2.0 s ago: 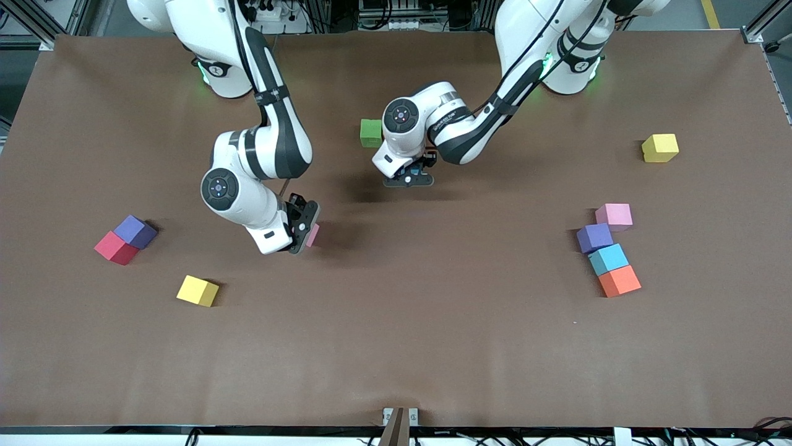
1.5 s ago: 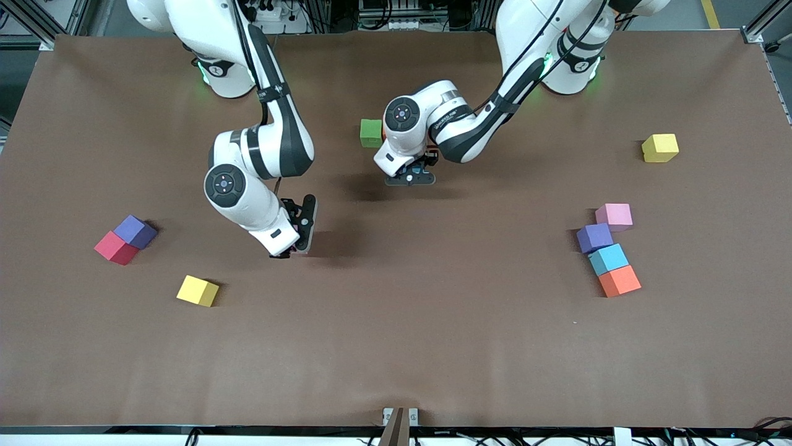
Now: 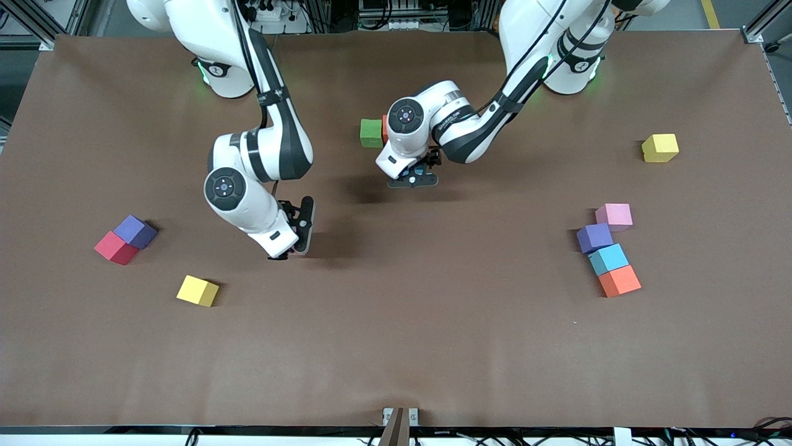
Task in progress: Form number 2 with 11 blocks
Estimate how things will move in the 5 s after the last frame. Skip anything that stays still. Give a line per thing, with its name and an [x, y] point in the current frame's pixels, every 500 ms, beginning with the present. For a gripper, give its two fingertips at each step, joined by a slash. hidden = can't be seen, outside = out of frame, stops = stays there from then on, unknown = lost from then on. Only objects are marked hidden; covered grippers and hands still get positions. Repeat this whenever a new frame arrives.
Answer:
pink block: hidden hidden [354, 201] [365, 190] [374, 183] [382, 179] [387, 176] [390, 173] stops
purple block: [595, 238] [595, 238] [595, 238] hidden [595, 238] [595, 238] [595, 238] [595, 238] [589, 238] [578, 239] [567, 240]
robot's left gripper: [397, 168]/[428, 166] [425, 193]/[458, 187] [485, 221]/[520, 218] [543, 238]/[579, 238] [572, 238]/[607, 239] [584, 237]/[619, 236] [584, 237]/[618, 235] [583, 239]/[616, 236] [584, 242]/[616, 239] [584, 241]/[605, 240] [577, 241]/[596, 240]
robot's right gripper: [291, 250]/[294, 229] [309, 239]/[311, 219] [349, 214]/[351, 195] [367, 196]/[370, 178] [375, 189]/[378, 172] [383, 187]/[386, 170] [390, 182]/[393, 165] [392, 179]/[395, 162] [391, 180]/[396, 160] [389, 184]/[395, 158] [373, 189]/[382, 160]

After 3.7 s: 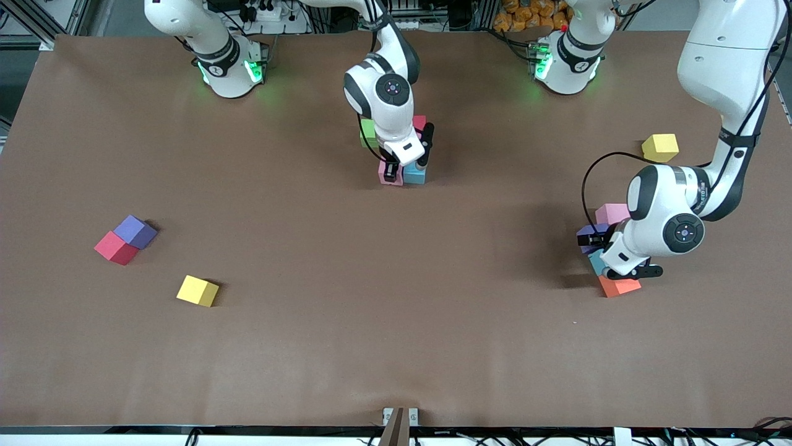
purple block: [594, 238] [583, 239] [573, 240] [562, 240] [494, 216] [426, 184] [378, 165] [359, 162] [354, 162] [357, 164] [361, 165]
robot's left gripper: [584, 241]/[616, 238] [582, 242]/[613, 239] [585, 241]/[604, 240] [555, 242]/[574, 241] [491, 227]/[509, 220] [420, 188]/[435, 175] [374, 171]/[383, 154] [358, 173]/[361, 155] [353, 169]/[355, 152] [357, 170]/[358, 153] [363, 172]/[363, 155]
robot's right gripper: [392, 178]/[396, 162] [389, 183]/[396, 156] [385, 184]/[392, 156] [351, 201]/[363, 170] [260, 250]/[278, 219] [176, 290]/[199, 259] [175, 312]/[194, 281] [190, 310]/[205, 278] [193, 309]/[207, 276] [192, 307]/[206, 274] [173, 308]/[192, 278]

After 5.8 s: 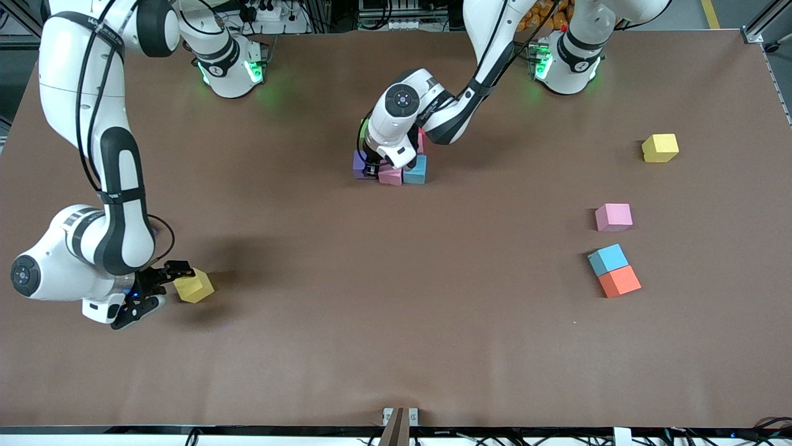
yellow block: [194, 286] [194, 286] [196, 287] [204, 288] [229, 289] [254, 277] [280, 265] [291, 257] [318, 249] [347, 235] [360, 216]
robot's left gripper: [365, 172]/[367, 156] [366, 174]/[368, 157] [368, 175]/[369, 159] [368, 176]/[369, 159] [369, 176]/[370, 160] [369, 178]/[370, 159] [367, 180]/[368, 157] [359, 178]/[362, 155] [395, 192]/[406, 168] [469, 221]/[488, 202] [527, 245]/[549, 230]
robot's right gripper: [165, 290]/[192, 274] [173, 290]/[200, 275] [180, 291]/[207, 277] [193, 292]/[210, 282] [223, 292]/[240, 284] [254, 277]/[273, 273] [273, 265]/[292, 262] [282, 256]/[301, 254] [307, 248]/[326, 247] [342, 233]/[360, 232] [352, 212]/[370, 211]

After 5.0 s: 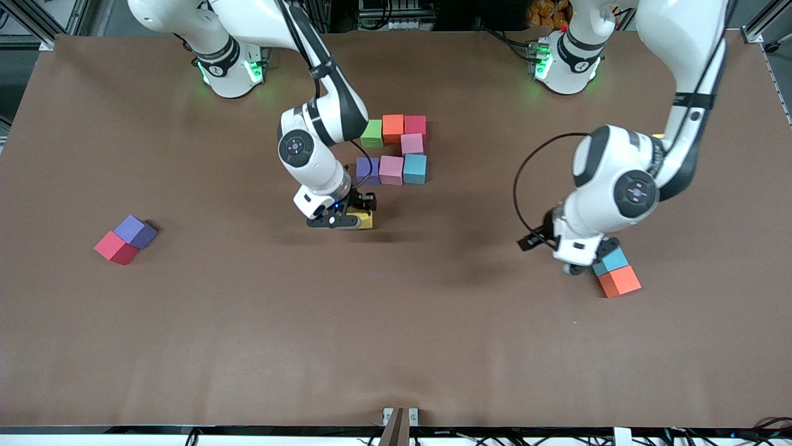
yellow block: [360, 217] [359, 207] [365, 198] [368, 193] stops
robot's left gripper: [523, 244]/[546, 229] [548, 252]/[571, 237] [572, 263]/[594, 248] [584, 267]/[606, 252] [595, 275]/[618, 261] [599, 272]/[622, 260] [598, 270]/[621, 258] [598, 272]/[622, 261] [599, 272]/[624, 260] [599, 271]/[624, 260] [600, 272]/[631, 260]
robot's right gripper: [351, 213]/[369, 212] [351, 203]/[368, 202] [356, 194]/[373, 194] [358, 191]/[376, 190] [355, 192]/[372, 193] [357, 192]/[374, 192] [354, 189]/[378, 190] [349, 192]/[378, 194] [321, 210]/[350, 213] [219, 239]/[250, 240] [164, 252]/[194, 243]

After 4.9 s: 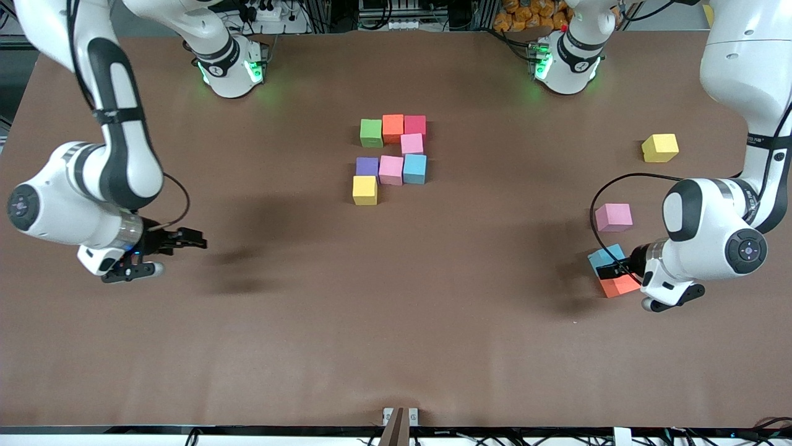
purple block: hidden [135, 233] [136, 233] [136, 233] [137, 232] [137, 232] [144, 238] [164, 251] [194, 257] [226, 254] [245, 253]
light blue block: [609, 260] [609, 260] [609, 260] [609, 260] [609, 261] [607, 262] [584, 268] [532, 262] [480, 249] [438, 244] [428, 248]
robot's left gripper: [600, 272]/[630, 260] [598, 269]/[628, 257] [598, 266]/[629, 255] [595, 264]/[626, 253] [598, 262]/[623, 255] [602, 262]/[620, 259] [576, 268]/[595, 267] [529, 264]/[549, 263] [469, 248]/[489, 244] [427, 243]/[446, 236] [394, 243]/[412, 237]
robot's right gripper: [174, 251]/[205, 245] [144, 248]/[172, 236] [128, 253]/[155, 238] [125, 247]/[149, 231] [126, 238]/[148, 220] [129, 237]/[144, 223] [136, 242]/[150, 230] [153, 257]/[167, 244] [186, 262]/[201, 253] [217, 257]/[233, 254] [248, 253]/[264, 252]

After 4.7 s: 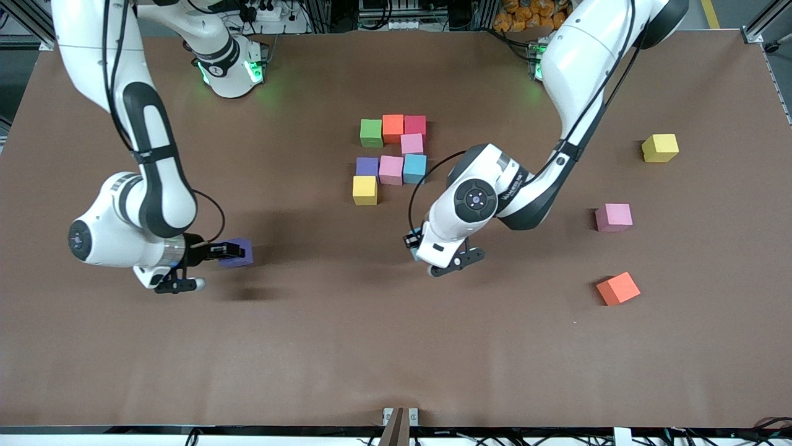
purple block: [236, 253] [250, 253] [263, 253] [280, 251] [316, 241] [352, 230] [362, 223] [363, 216] [364, 212] stops
light blue block: [422, 244] [432, 251] [441, 258] [451, 264] [463, 263] [474, 262] stops
robot's left gripper: [414, 244]/[432, 237] [387, 243]/[404, 236] [409, 265]/[425, 255] [450, 269]/[467, 257] [464, 270]/[480, 257] [471, 267]/[488, 254] [471, 265]/[487, 253] stops
robot's right gripper: [227, 255]/[243, 253] [252, 254]/[268, 253] [251, 254]/[267, 253] [276, 253]/[293, 255] [320, 247]/[338, 247] [351, 229]/[369, 229] [355, 222]/[372, 222] [355, 217]/[373, 216] [359, 210]/[376, 210] [353, 209]/[378, 210] [345, 218]/[372, 224]

